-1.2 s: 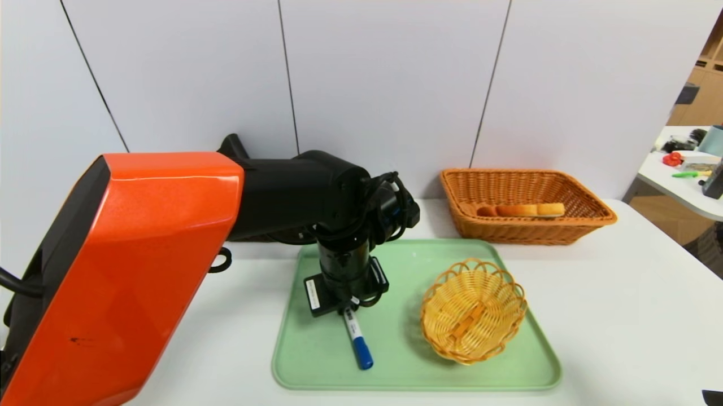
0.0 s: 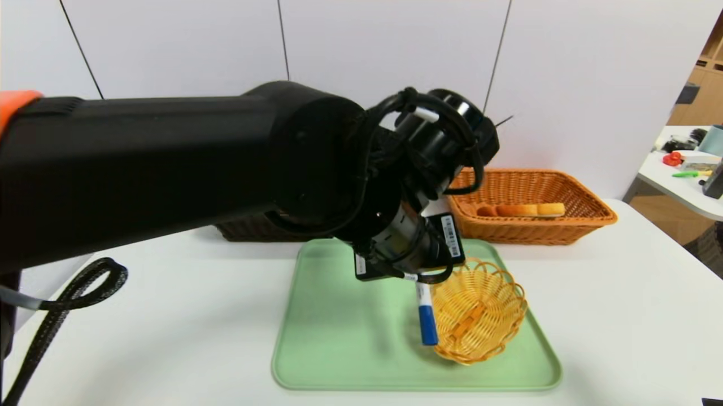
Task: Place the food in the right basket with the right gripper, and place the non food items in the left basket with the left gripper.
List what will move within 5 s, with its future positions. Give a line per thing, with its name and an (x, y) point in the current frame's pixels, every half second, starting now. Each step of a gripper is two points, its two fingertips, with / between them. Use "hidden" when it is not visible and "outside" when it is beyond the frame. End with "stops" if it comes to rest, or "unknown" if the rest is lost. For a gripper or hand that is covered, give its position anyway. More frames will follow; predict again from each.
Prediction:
white marker with blue cap: (424, 295) (367, 219) (280, 165) (249, 142) (252, 156) (270, 192) (285, 203) stops
left gripper: (411, 262)/(427, 259) (356, 194)/(369, 191) (269, 144)/(280, 141) (237, 125)/(248, 121) (238, 135)/(252, 131) (229, 139)/(265, 130) (218, 130)/(254, 121) (164, 136)/(201, 127) (111, 142)/(148, 132) outside (0, 254)/(9, 242)

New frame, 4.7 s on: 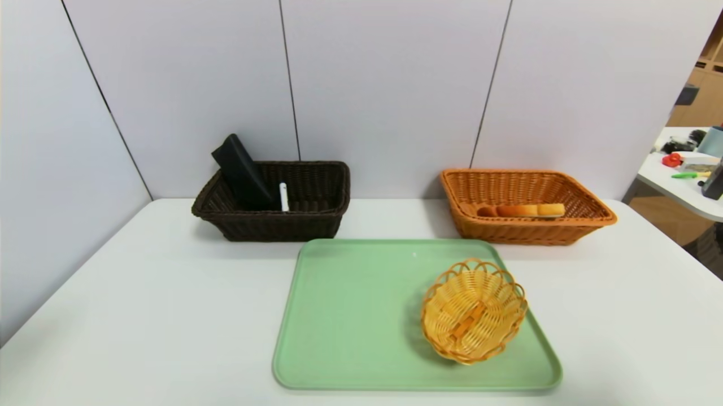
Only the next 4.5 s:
left gripper: outside (0, 254)/(9, 242) (6, 327)/(29, 301) outside outside outside outside outside outside outside

